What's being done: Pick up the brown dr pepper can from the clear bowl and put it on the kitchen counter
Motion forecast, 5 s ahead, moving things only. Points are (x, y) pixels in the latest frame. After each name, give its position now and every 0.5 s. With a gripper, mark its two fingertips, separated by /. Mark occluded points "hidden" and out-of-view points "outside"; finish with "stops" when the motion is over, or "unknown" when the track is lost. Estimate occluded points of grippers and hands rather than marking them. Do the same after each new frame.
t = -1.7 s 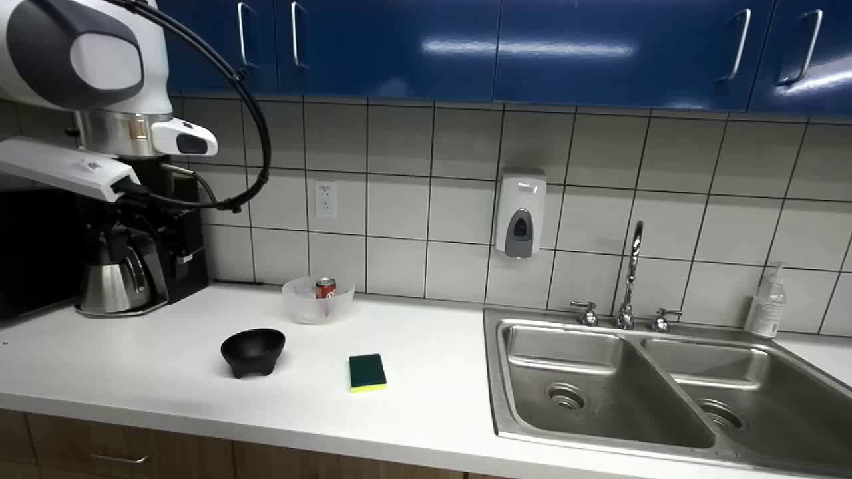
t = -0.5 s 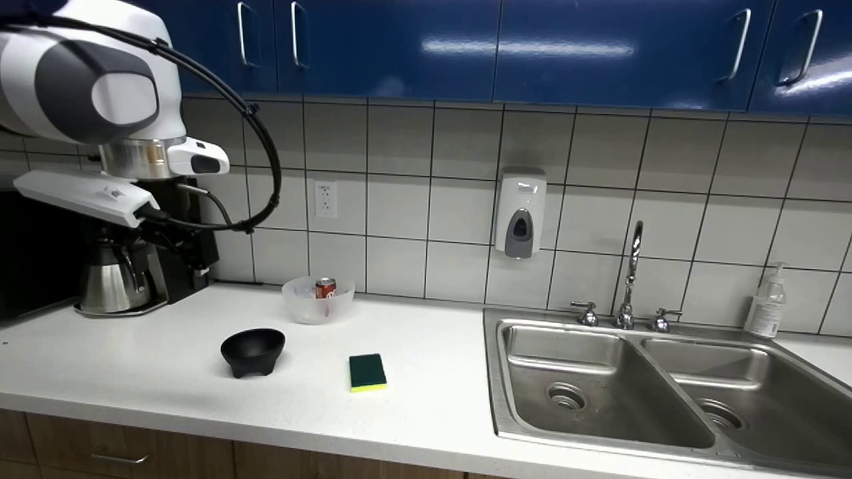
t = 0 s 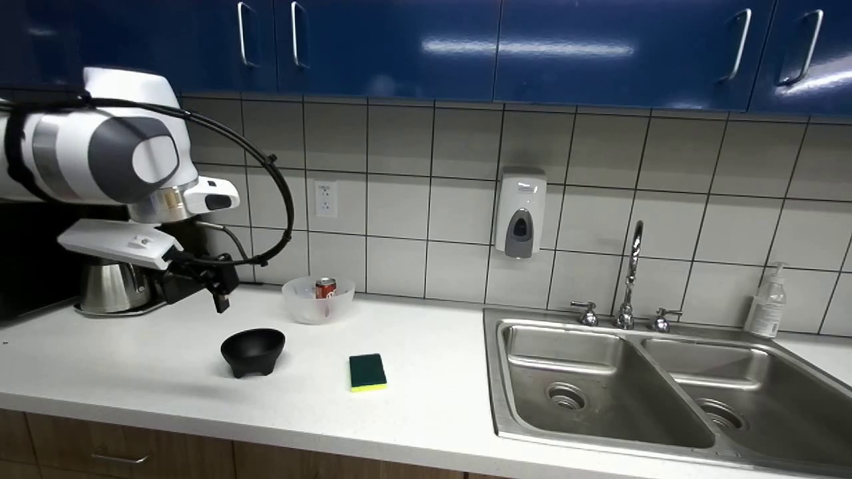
gripper: (223, 307)/(174, 299) (276, 301)/(235, 297) (313, 303)/(278, 297) (325, 302)/(293, 294) (321, 289)/(290, 281) (330, 288)/(298, 284) (338, 289)/(308, 286) (340, 287)/(310, 284) (336, 287)/(307, 284) (341, 284)/(312, 282) (342, 282)/(314, 279)

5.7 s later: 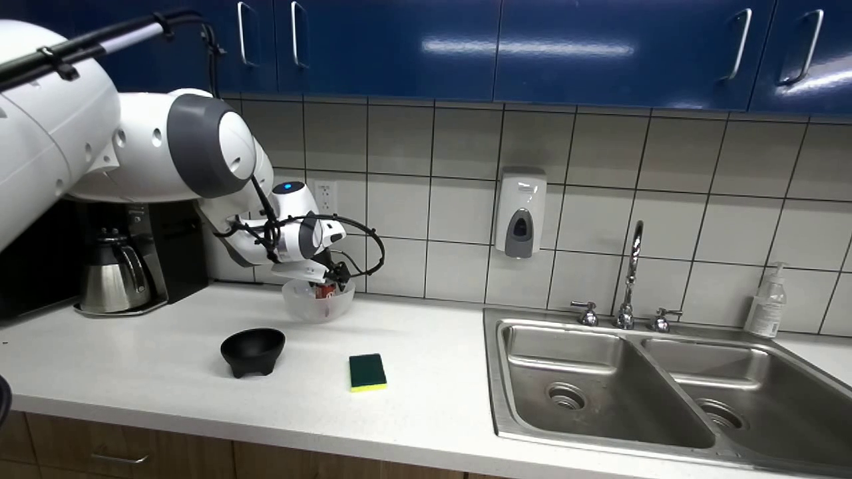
brown Dr Pepper can: (326, 298) (326, 298) (326, 298) (325, 291) (324, 285) (324, 277) (327, 268) (336, 267) (348, 270) (357, 284) (360, 306)
gripper: (342, 288)/(314, 285) (342, 290)/(314, 288) (338, 294)/(318, 292) (337, 294)/(319, 292) (336, 290)/(317, 288) (334, 275)/(315, 273) (336, 264)/(318, 261) (346, 264)/(327, 261) (361, 265)/(341, 262) (369, 279)/(349, 277) (373, 304)/(352, 301)

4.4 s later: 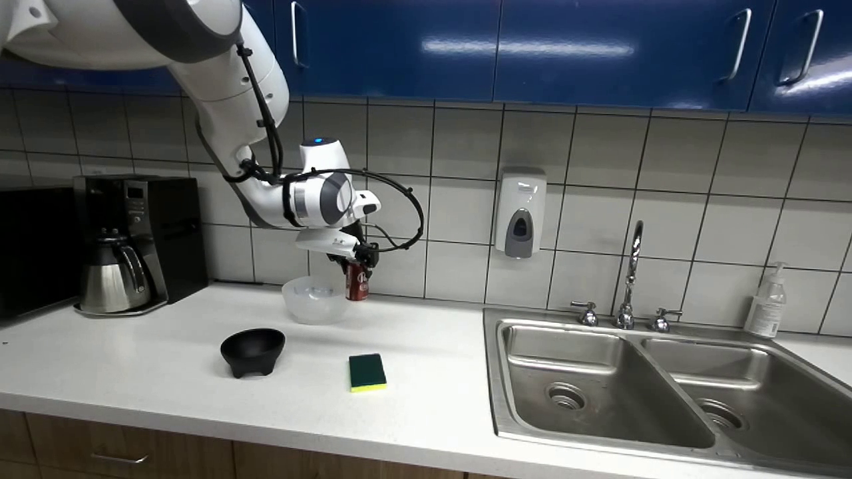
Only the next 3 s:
brown Dr Pepper can: (357, 279) (360, 303) (363, 318) (364, 324) stops
gripper: (369, 275)/(348, 273) (372, 299)/(351, 296) (375, 313)/(354, 310) (375, 323)/(353, 320) (376, 326)/(354, 323) (379, 325)/(350, 321) (381, 304)/(349, 300)

